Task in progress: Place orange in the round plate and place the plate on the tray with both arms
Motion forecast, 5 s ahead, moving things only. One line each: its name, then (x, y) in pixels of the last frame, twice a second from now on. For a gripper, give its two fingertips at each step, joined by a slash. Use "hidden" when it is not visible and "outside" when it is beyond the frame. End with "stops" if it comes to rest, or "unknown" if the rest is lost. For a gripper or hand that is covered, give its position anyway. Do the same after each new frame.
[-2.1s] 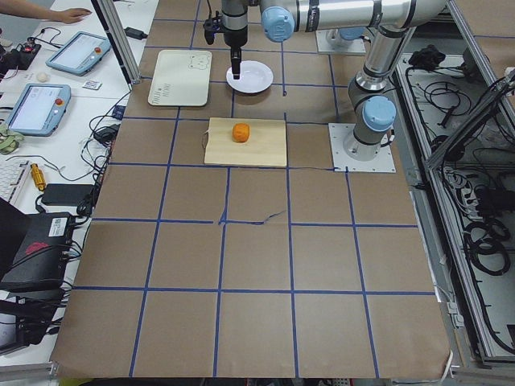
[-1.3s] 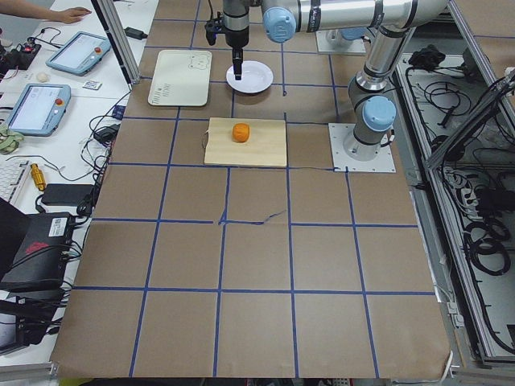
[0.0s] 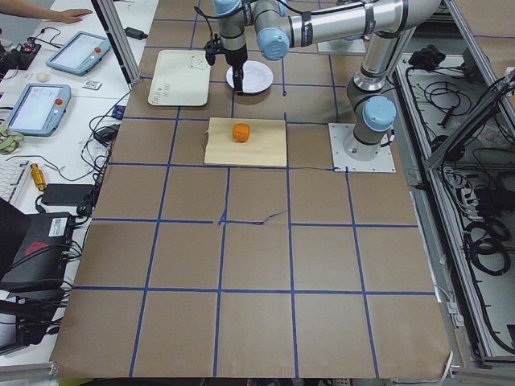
orange: (241, 133) (241, 133) (241, 133) (240, 132) (237, 129) (224, 96) (235, 74) (250, 71) (248, 74) stops
right gripper: (238, 92)/(239, 85) (237, 109)/(239, 102) (235, 127)/(239, 118) (234, 140)/(238, 131) (230, 137)/(235, 127) (217, 105)/(221, 96) (231, 84)/(233, 74) (247, 80)/(249, 71) (243, 78)/(245, 69) (240, 77)/(242, 68) (236, 79)/(238, 70)

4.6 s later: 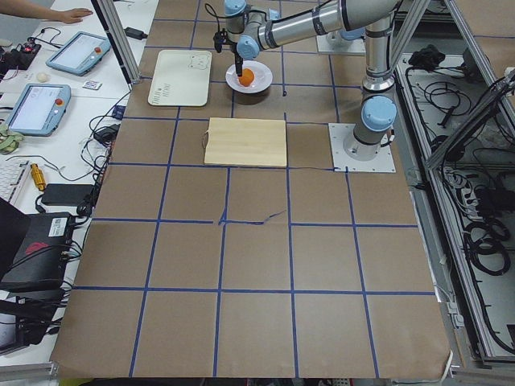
orange: (246, 77) (249, 78) (252, 78) (253, 79) (253, 79) (253, 79) (253, 79) (253, 79) (252, 79) (238, 74) (223, 67)
white round plate: (249, 76) (249, 76) (249, 76) (249, 76) (249, 76) (249, 76) (249, 76) (249, 76) (248, 76) (235, 69) (220, 62)
left gripper: outside outside outside (248, 65)/(249, 59) (249, 68)/(250, 62) (251, 70)/(252, 63) (252, 69)/(253, 64) (253, 69)/(253, 65) (253, 69)/(253, 65) (241, 64)/(242, 60) (228, 57)/(228, 53)

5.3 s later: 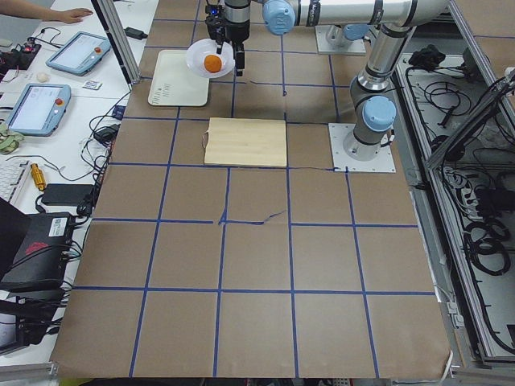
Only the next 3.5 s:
orange: (212, 64) (199, 69) (185, 74) (176, 79) (183, 78) stops
white round plate: (210, 58) (199, 63) (188, 69) (179, 74) stops
left gripper: (219, 53)/(220, 49) (209, 59)/(210, 55) (198, 64)/(200, 60) (190, 68)/(192, 64) (190, 50)/(191, 45) outside outside outside

